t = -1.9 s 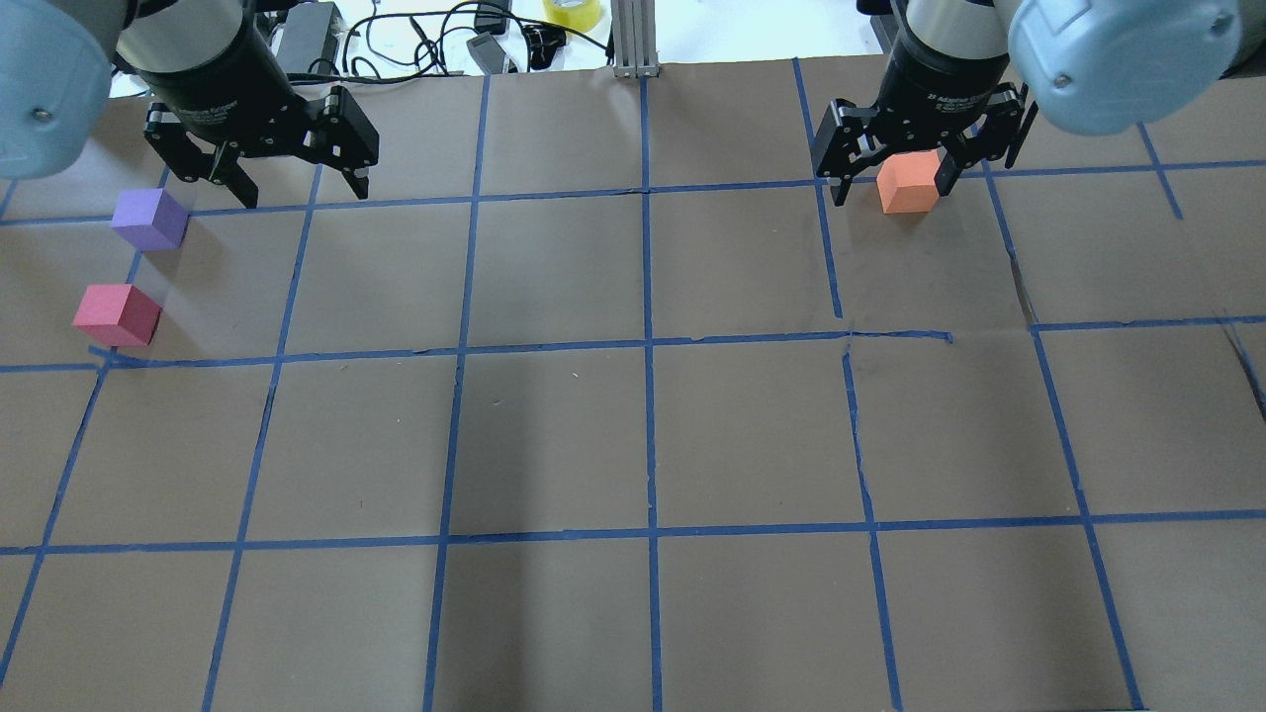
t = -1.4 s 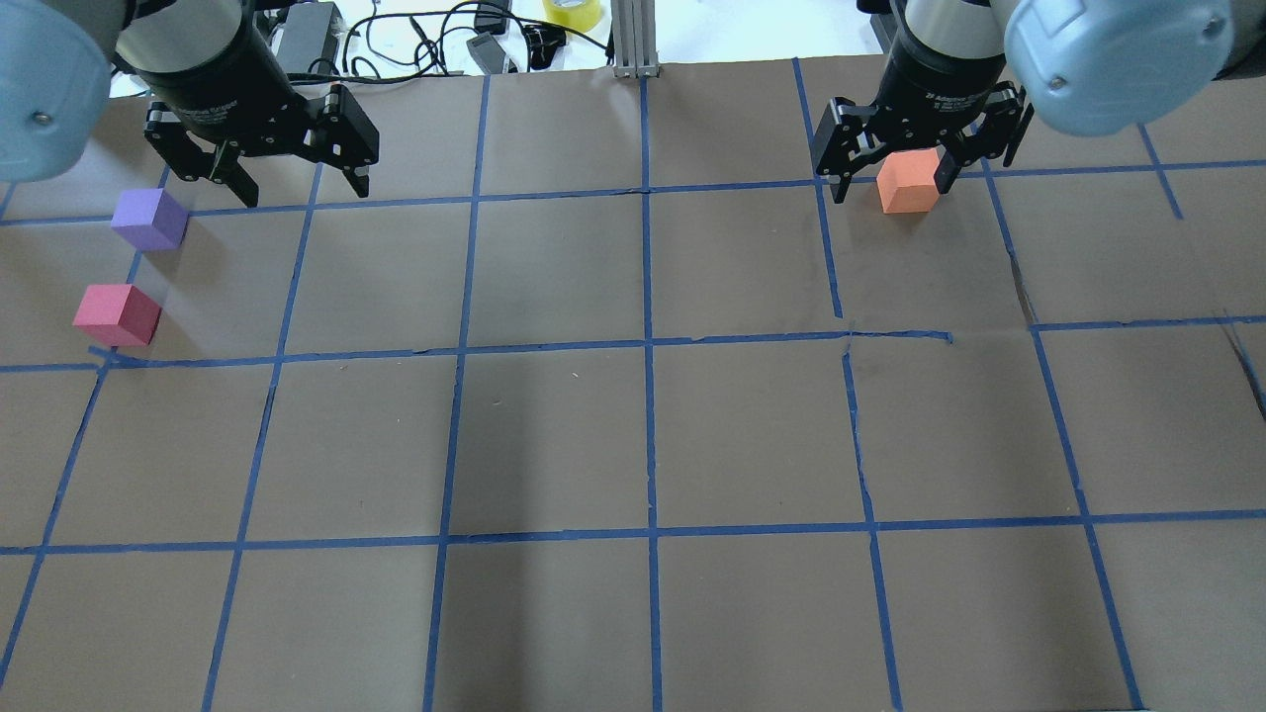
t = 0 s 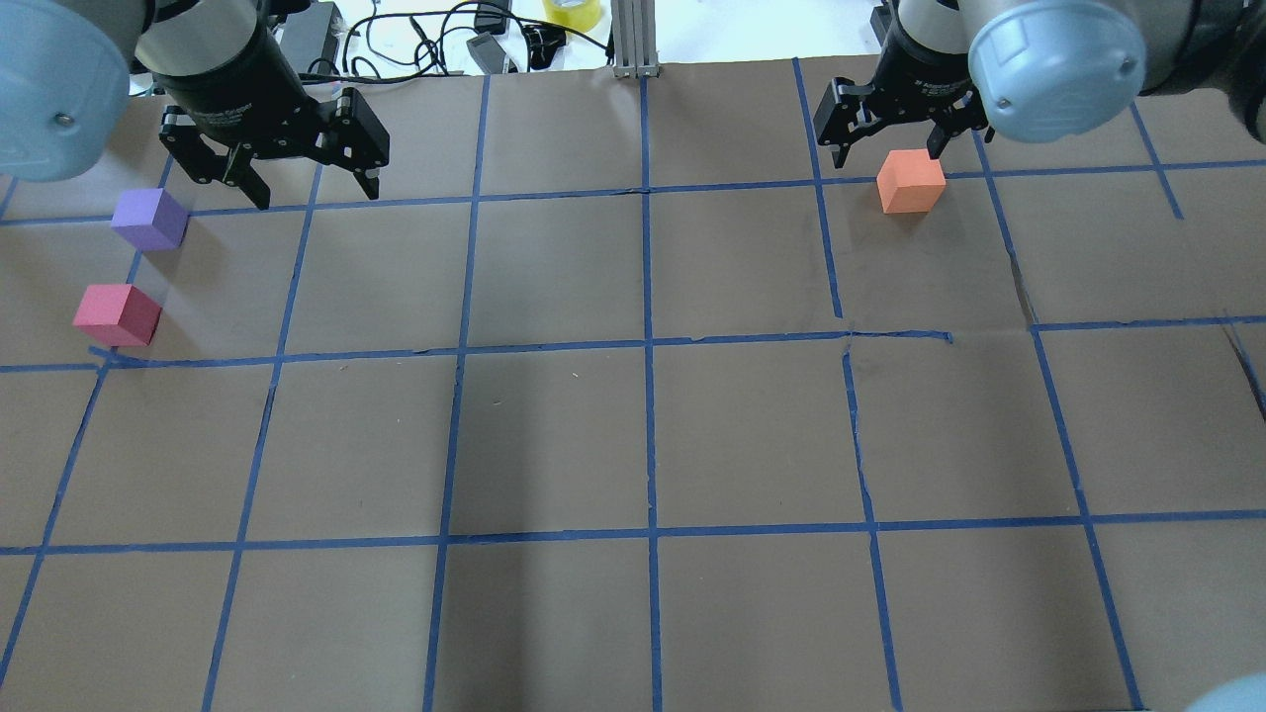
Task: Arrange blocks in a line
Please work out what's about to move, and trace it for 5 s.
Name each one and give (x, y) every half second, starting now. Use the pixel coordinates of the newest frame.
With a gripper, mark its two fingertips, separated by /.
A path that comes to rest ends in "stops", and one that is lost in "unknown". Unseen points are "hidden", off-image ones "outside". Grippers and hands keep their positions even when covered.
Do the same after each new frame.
orange block: (910, 182) (910, 182) (910, 182) (914, 182) (917, 182) (865, 188) (783, 198) (700, 207) (632, 235) (619, 253) (619, 253)
robot's right gripper: (844, 157)/(932, 150) (891, 153)/(969, 140) (897, 162)/(966, 147) (890, 170)/(955, 154) (892, 178)/(952, 164) (897, 160)/(939, 151) (810, 153)/(855, 148) (681, 194)/(723, 193) (612, 228)/(653, 228) (593, 229)/(647, 231) (611, 194)/(683, 199)

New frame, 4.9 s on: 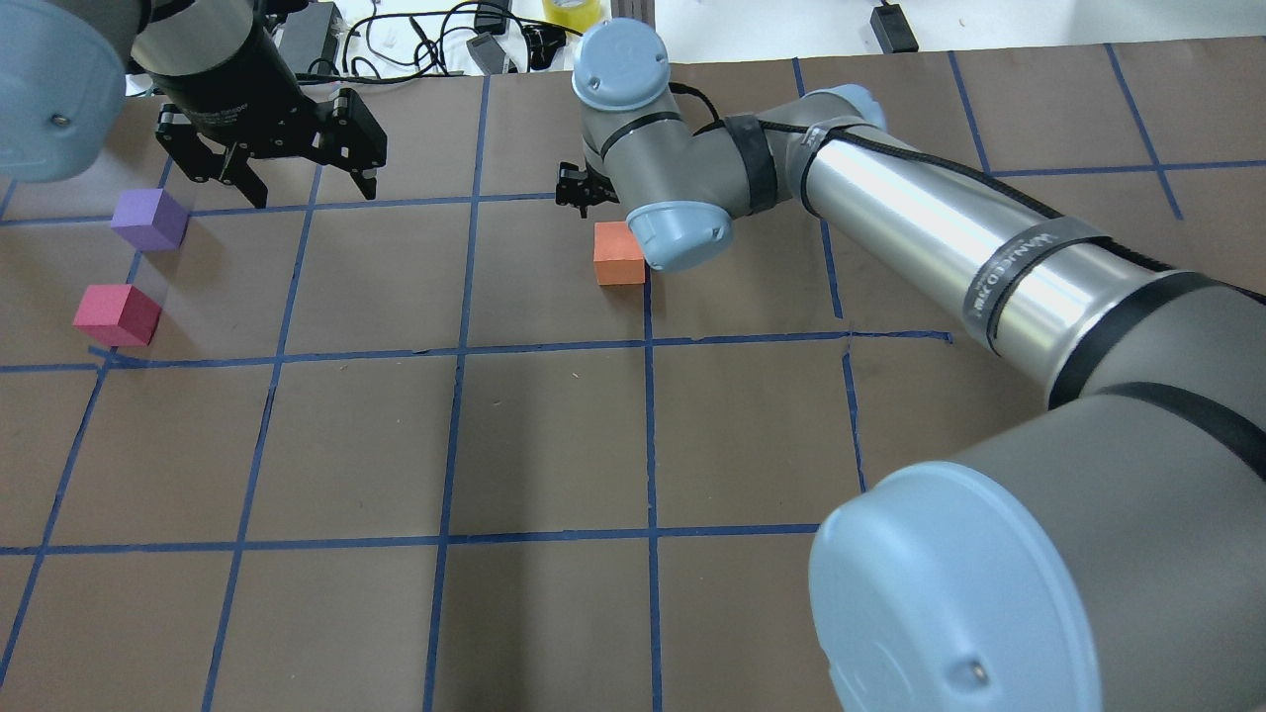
orange block: (619, 253) (619, 253) (619, 253) (619, 253) (619, 253) (619, 253) (619, 253) (619, 253) (619, 253) (615, 246) (502, 203)
robot's left gripper: (270, 201)/(370, 191) (307, 177)/(396, 167) (386, 175)/(459, 166) (450, 170)/(518, 160) (548, 179)/(616, 172) (574, 214)/(641, 211) (586, 235)/(652, 233) (586, 251)/(650, 250) (594, 256)/(644, 253) (595, 245)/(635, 241) (487, 204)/(526, 195)
robot's right gripper: (597, 204)/(666, 209) (706, 182)/(789, 182) (797, 238)/(895, 224) (818, 262)/(923, 247) (797, 239)/(902, 228) (815, 234)/(920, 231) (829, 233)/(935, 229) (839, 226)/(946, 219) (869, 215)/(978, 210) (878, 211)/(988, 207) (879, 207)/(988, 203)

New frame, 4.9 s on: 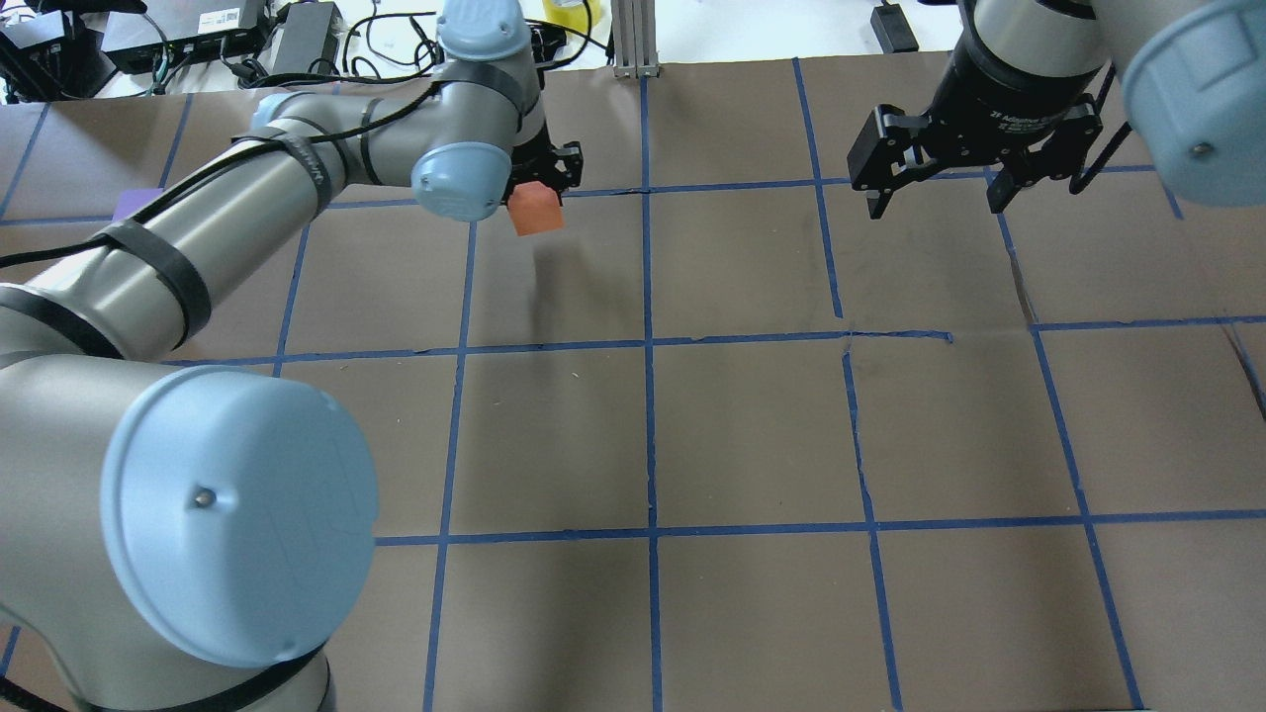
orange block: (534, 206) (376, 191) (213, 203) (121, 214) (118, 230) (115, 246) (115, 258) (122, 263) (129, 267) stops
robot's left gripper: (515, 209)/(555, 201) (366, 192)/(407, 183) (195, 204)/(238, 200) (112, 215)/(153, 211) (102, 236)/(141, 232) (97, 253)/(136, 247) (105, 264)/(144, 258) (114, 271)/(152, 267) (118, 272)/(155, 269) stops

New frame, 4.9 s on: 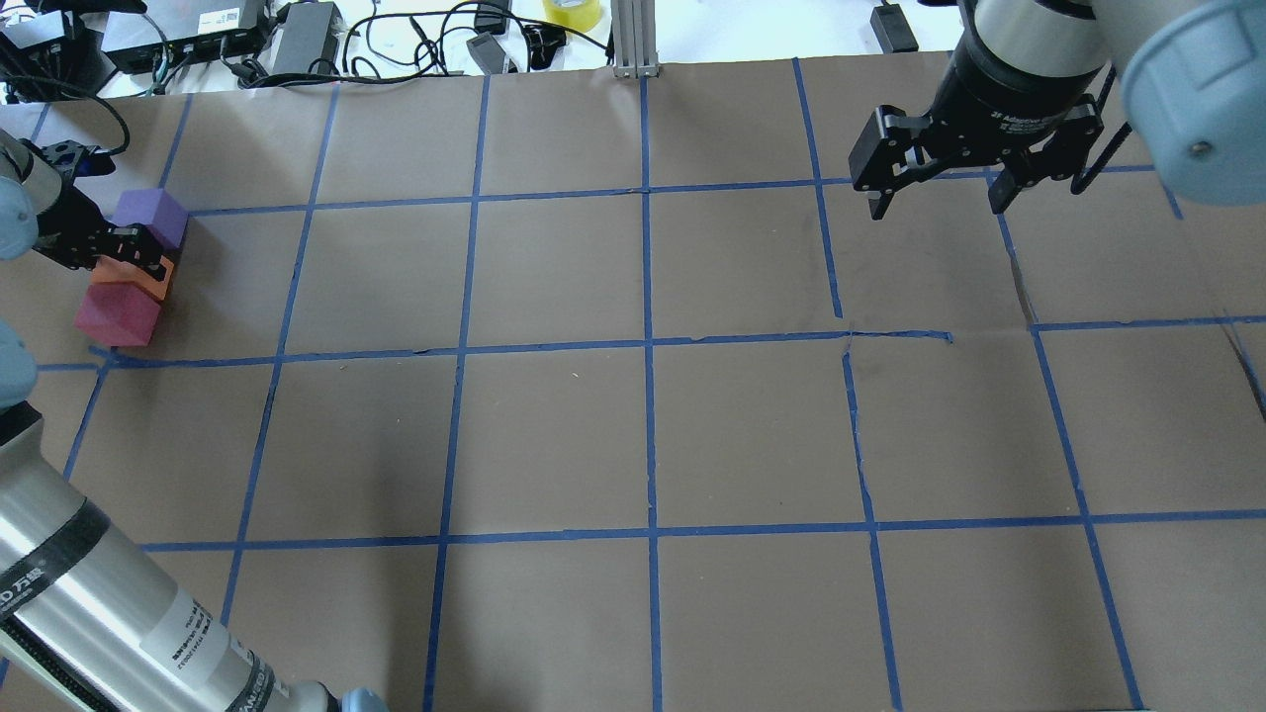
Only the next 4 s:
robot's left gripper: (125, 278)/(161, 275) (129, 282)/(166, 280) (118, 275)/(166, 274) (93, 238)/(156, 239) (67, 186)/(138, 189) (17, 166)/(106, 165) (57, 225)/(156, 218) (210, 200)/(311, 191) (321, 210)/(423, 206)

